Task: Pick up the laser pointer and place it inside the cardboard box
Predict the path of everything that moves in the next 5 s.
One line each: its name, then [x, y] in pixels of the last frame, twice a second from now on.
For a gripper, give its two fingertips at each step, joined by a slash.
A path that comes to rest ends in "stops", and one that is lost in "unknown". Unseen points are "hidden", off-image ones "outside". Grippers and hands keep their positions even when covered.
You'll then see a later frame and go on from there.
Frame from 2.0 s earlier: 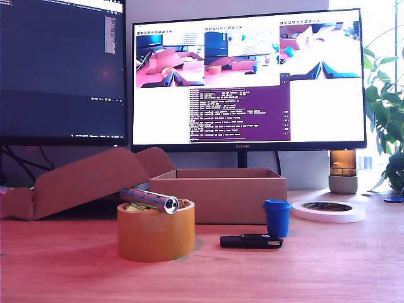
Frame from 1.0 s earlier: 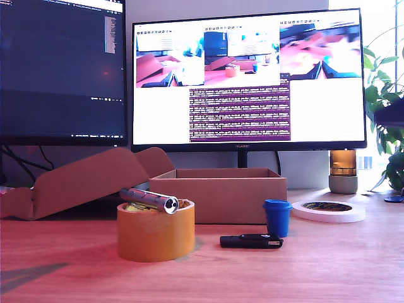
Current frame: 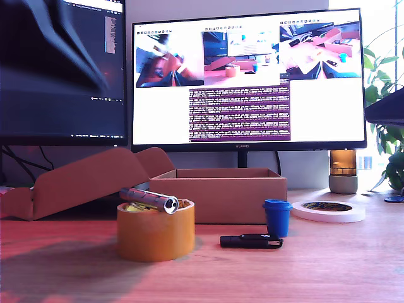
left gripper: [104, 91]/[107, 86] [115, 129]/[127, 118] [127, 166]/[146, 151] [137, 194]/[163, 174] [146, 181]/[168, 163] [154, 168]/[172, 153] [162, 155]/[177, 142] [170, 142]/[182, 132] [178, 129]/[187, 121] [154, 141]/[167, 130] [145, 152]/[162, 141]
right gripper: [367, 120]/[365, 112] [367, 120]/[365, 112] [367, 120]/[365, 112] [368, 120]/[365, 112] [369, 120]/[367, 112] [371, 120]/[369, 113] [372, 120]/[370, 113] [374, 120]/[372, 113] stops

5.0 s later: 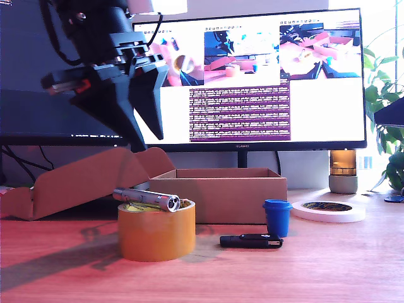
silver laser pointer: [147, 199] [147, 199] [148, 199] [150, 198] [151, 198] [160, 182] [175, 153] [181, 121] [190, 123] [202, 136] [214, 150]
left gripper: [145, 150]/[162, 140] [145, 196]/[164, 186] [146, 202]/[166, 191] [152, 211]/[163, 201] [153, 212]/[164, 202] [164, 195]/[173, 185] [181, 164]/[187, 154] [190, 129]/[190, 120] [201, 129]/[199, 121] [213, 141]/[211, 132] [225, 152]/[223, 144]
right gripper: [376, 122]/[374, 115] [376, 124]/[374, 116] [376, 124]/[374, 116] [376, 124]/[374, 116] [376, 124]/[374, 116] [376, 124]/[374, 116] [376, 124]/[374, 116] [379, 129]/[376, 122] [380, 133]/[378, 126] [381, 136]/[378, 129] [381, 139]/[379, 132]

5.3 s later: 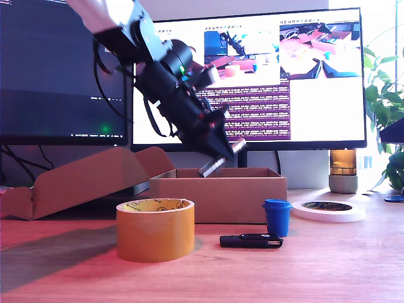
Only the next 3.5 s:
silver laser pointer: [222, 158] [228, 163] [233, 166] hidden hidden hidden hidden hidden
left gripper: [233, 160]/[231, 151] [238, 165]/[235, 155] [242, 166]/[239, 155] [238, 148]/[235, 139] [228, 119]/[227, 114] [204, 100]/[205, 96] [182, 43]/[183, 39] [130, 55]/[132, 51]
right gripper: [382, 141]/[380, 134] [386, 145]/[384, 138] [392, 153]/[390, 146] outside outside outside outside outside

